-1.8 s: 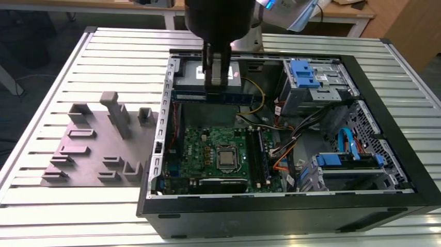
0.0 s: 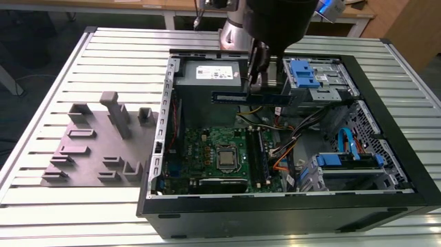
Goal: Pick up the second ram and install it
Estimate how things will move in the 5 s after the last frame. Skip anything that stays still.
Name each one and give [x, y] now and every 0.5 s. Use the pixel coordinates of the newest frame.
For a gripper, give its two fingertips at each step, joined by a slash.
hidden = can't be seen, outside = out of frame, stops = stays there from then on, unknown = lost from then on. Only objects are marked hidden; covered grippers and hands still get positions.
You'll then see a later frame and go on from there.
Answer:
blue RAM stick: [252, 99] [261, 99] [271, 100] [281, 100] [282, 102] [276, 106] [271, 109] [265, 113] [261, 116] [260, 119] [259, 123]
gripper: [253, 96]/[253, 98] [262, 97]/[262, 98] [271, 97]/[271, 99] [280, 97]/[281, 99] [286, 100]/[287, 101] [279, 103]/[279, 105] [270, 107]/[270, 109] [265, 111]/[265, 112] [262, 114]/[262, 116] [261, 117]/[261, 119] [260, 120]/[260, 122]

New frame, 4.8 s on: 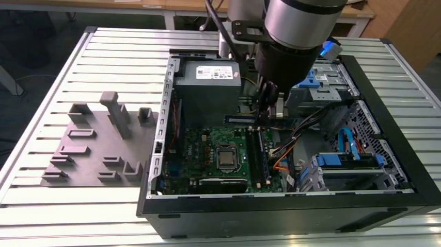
blue RAM stick: [259, 121] [259, 124] [258, 127] [258, 130] [255, 133] [251, 135] [247, 137] stops
gripper: [261, 119]/[261, 120] [260, 122]/[260, 124] [259, 125]/[259, 127] [258, 129]/[258, 130] [257, 132]/[257, 133] [251, 133]/[251, 135] [248, 136]/[248, 138] stops

